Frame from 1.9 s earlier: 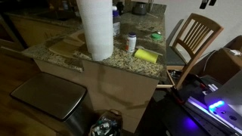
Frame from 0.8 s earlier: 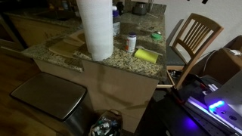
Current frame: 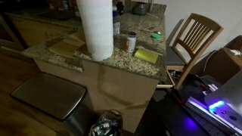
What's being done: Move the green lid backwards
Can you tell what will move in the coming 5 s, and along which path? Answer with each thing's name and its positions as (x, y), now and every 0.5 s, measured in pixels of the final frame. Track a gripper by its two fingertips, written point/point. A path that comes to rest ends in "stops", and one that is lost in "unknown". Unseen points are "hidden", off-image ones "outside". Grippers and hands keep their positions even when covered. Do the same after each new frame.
gripper: outside outside outside (189, 10)/(173, 5) (173, 25)/(159, 20) (166, 32)/(153, 27) (162, 30)/(151, 23) (161, 31)/(151, 23) (162, 31)/(152, 24) (163, 34)/(154, 27) (163, 34)/(156, 27)

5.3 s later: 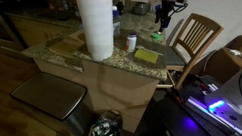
gripper: (160, 31)/(156, 23) (159, 27)/(157, 18) (168, 24)/(170, 17) (166, 26)/(168, 20) (164, 32)/(165, 25) (160, 37)/(162, 31) (157, 37)/(159, 32) (157, 37)/(159, 32) (156, 37)/(158, 32) (155, 39)/(158, 34) (155, 39)/(157, 35)

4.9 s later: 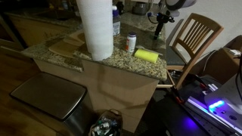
green lid: (155, 37) (154, 37) (152, 38) (146, 43) (142, 42) (138, 41) (134, 40) hidden hidden hidden hidden
gripper: (155, 39)/(157, 34) (155, 39)/(157, 35) (153, 40)/(154, 36) (148, 45)/(147, 40) (147, 45)/(146, 40) (142, 43)/(140, 38) (139, 40)/(138, 35) (137, 38)/(137, 34) (137, 38)/(136, 34) stops

